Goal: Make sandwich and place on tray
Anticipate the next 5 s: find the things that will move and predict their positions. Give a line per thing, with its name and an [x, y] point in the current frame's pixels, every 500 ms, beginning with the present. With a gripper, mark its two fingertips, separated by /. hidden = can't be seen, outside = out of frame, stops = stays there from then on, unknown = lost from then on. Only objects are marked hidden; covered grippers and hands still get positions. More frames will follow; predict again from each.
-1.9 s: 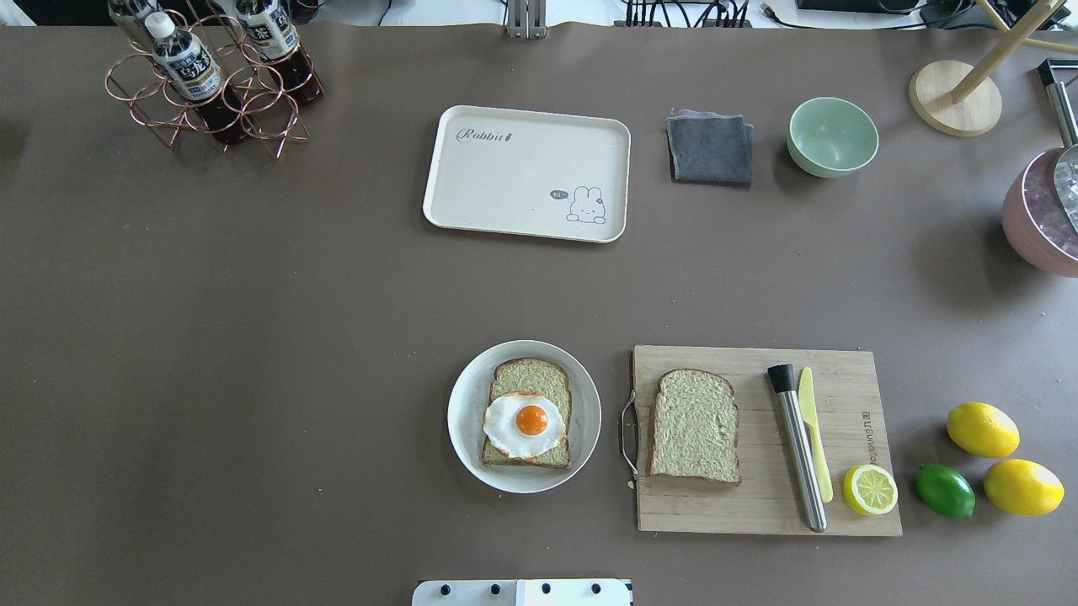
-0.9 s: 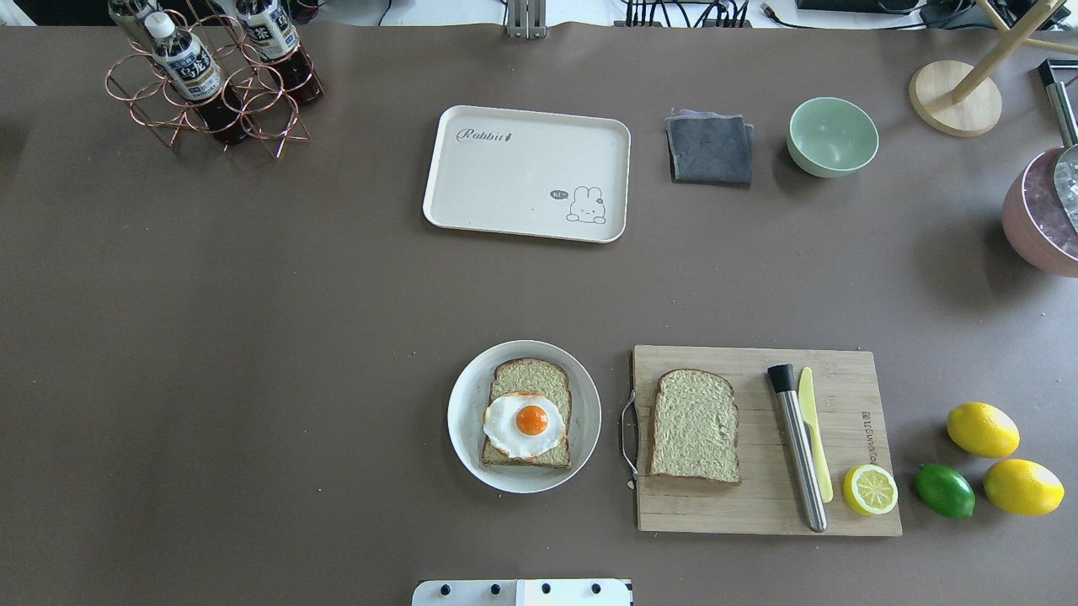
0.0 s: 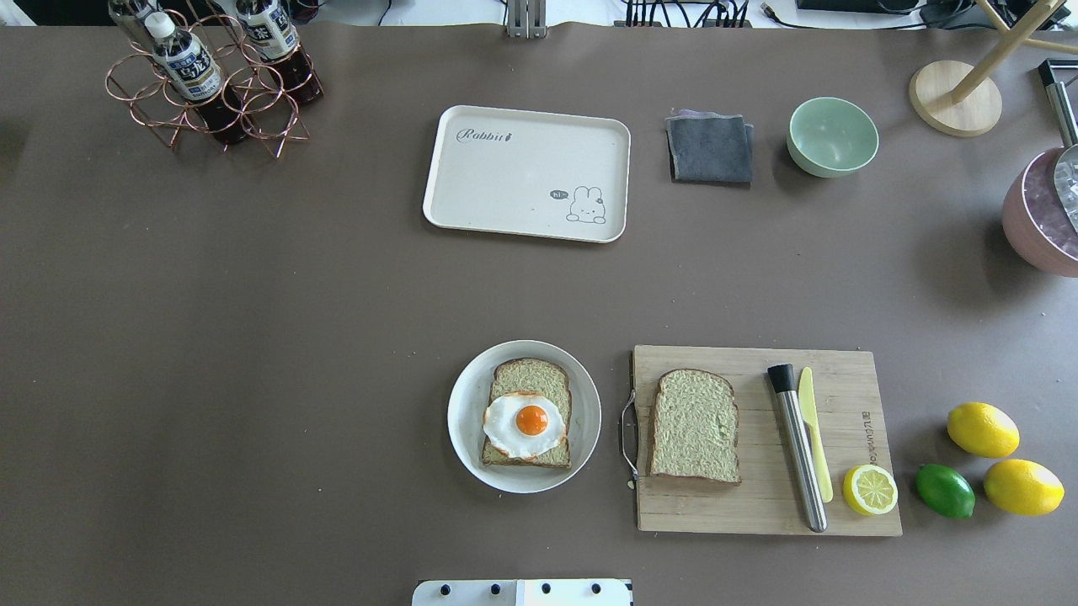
robot's left gripper: outside outside outside outside outside outside/[5, 175] [84, 208]/[145, 207] [199, 246]/[257, 237] [291, 282]/[349, 273] [313, 288]/[371, 279] [314, 287]/[373, 278]
robot's right gripper: outside outside outside outside [1069, 208]/outside [934, 211]/[994, 201] [835, 272]/[899, 272] [774, 350]/[841, 359] [725, 426]/[787, 438] [717, 457]/[762, 466] [727, 465]/[756, 471]

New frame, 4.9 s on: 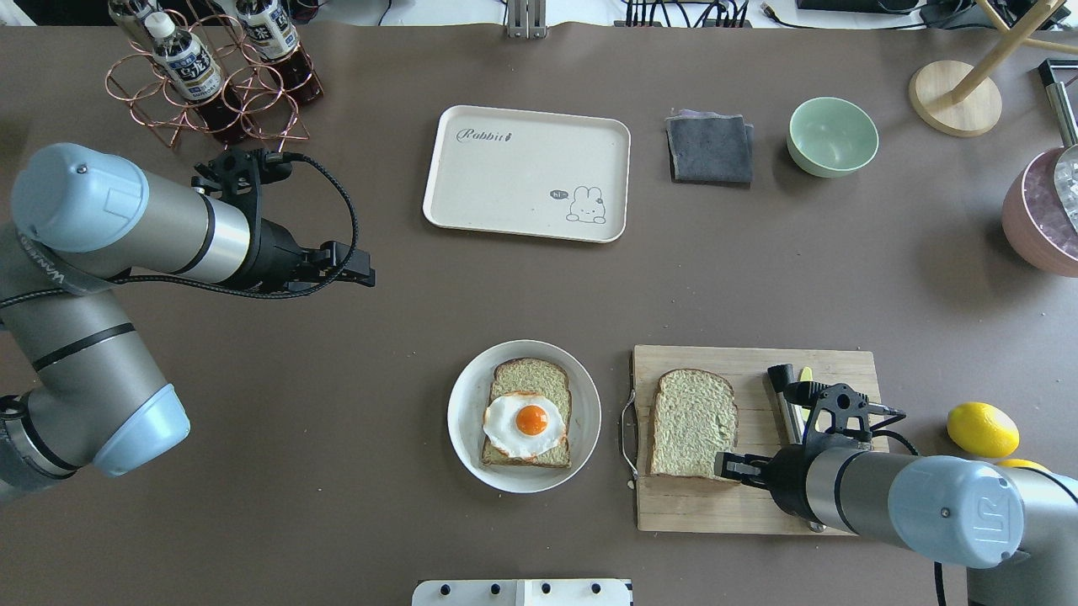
plain bread slice: [694, 428] [694, 426] [696, 427] [691, 428] [682, 409] [559, 382] [524, 401] [525, 410] stops
robot's right gripper: [726, 465]/[756, 470] [723, 471]/[752, 476] [724, 474]/[747, 478] [730, 464]/[736, 465] [712, 422]/[719, 424] [599, 414]/[604, 415] [551, 439]/[556, 440] [562, 450]/[567, 451] [564, 452]/[568, 453] [555, 434]/[595, 444] [595, 352]/[661, 364]

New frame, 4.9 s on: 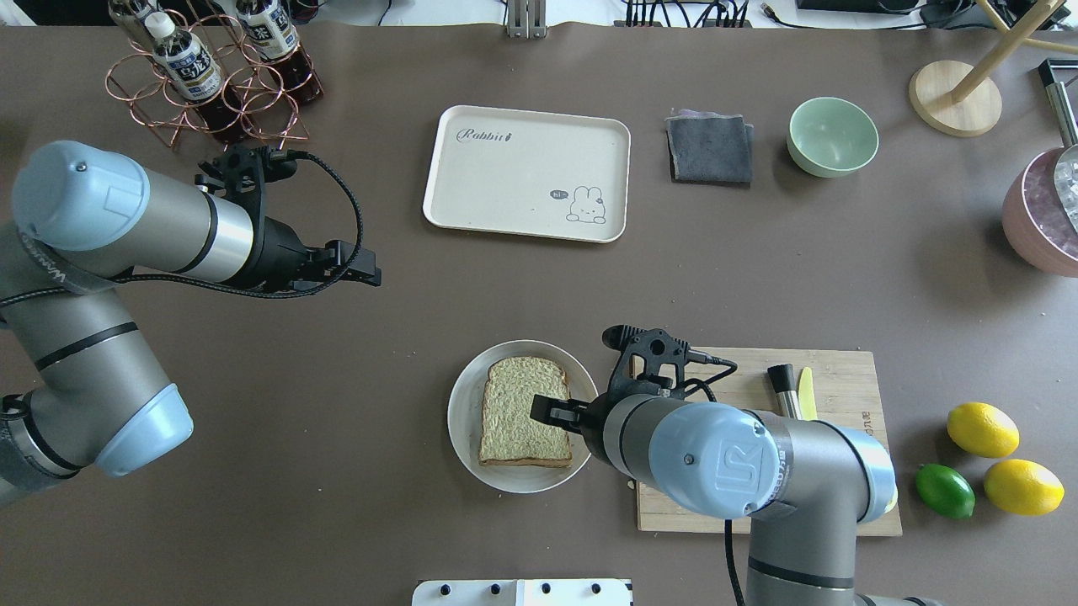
plain bread slice: [526, 411] [526, 411] [526, 411] [526, 411] [526, 411] [526, 411] [526, 410] [529, 387] [532, 365] [532, 298] [539, 202]
round white plate: [524, 416] [524, 416] [524, 416] [524, 416] [524, 416] [524, 416] [524, 415] [526, 393] [528, 371] [527, 306] [532, 210]
plain bread slice: [527, 414] [527, 414] [527, 414] [527, 414] [527, 414] [527, 414] [527, 413] [530, 391] [532, 369] [532, 305] [538, 210]
robot's left gripper: [320, 287]/[378, 278] [340, 319]/[399, 312] [364, 362]/[424, 355] [398, 403]/[455, 399] [436, 403]/[469, 401] [440, 403]/[469, 401] [443, 403]/[467, 402] [460, 406]/[473, 405] [467, 392]/[469, 392] [452, 317]/[454, 316] [464, 218]/[466, 218]
robot's right gripper: [579, 369]/[646, 382] [706, 260]/[771, 259] [897, 169]/[961, 151] [1056, 152]/outside outside outside outside outside outside outside outside

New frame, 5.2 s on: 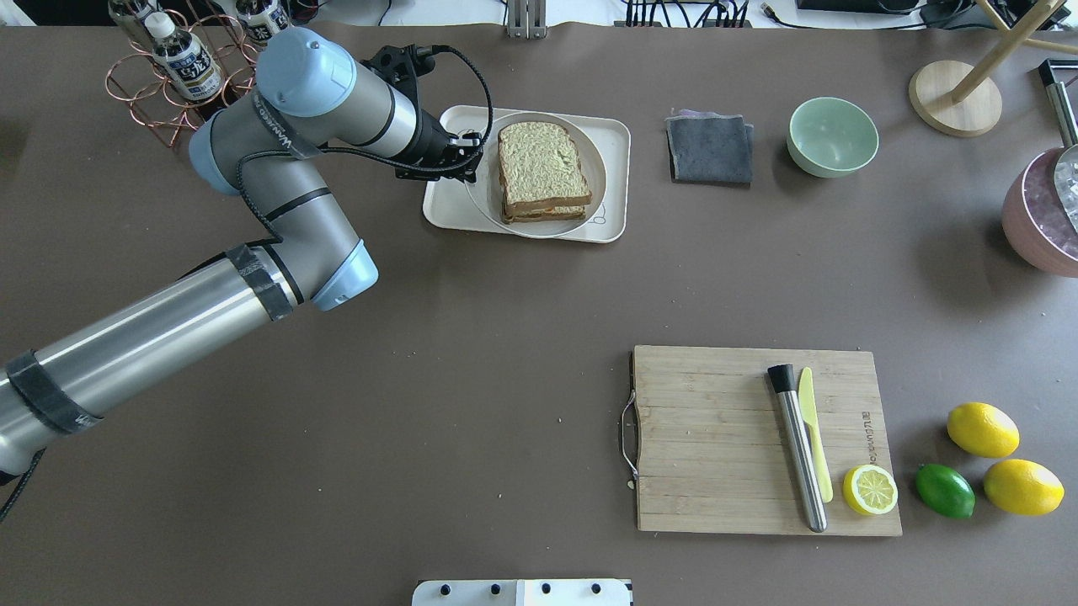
robot's left gripper: [467, 190]/[469, 190] [474, 165]/[476, 165] [473, 167]/[475, 167] [451, 163]/[493, 151] [405, 190]/[460, 174] [266, 221]/[328, 214] [61, 222]/[126, 229] outside outside outside outside

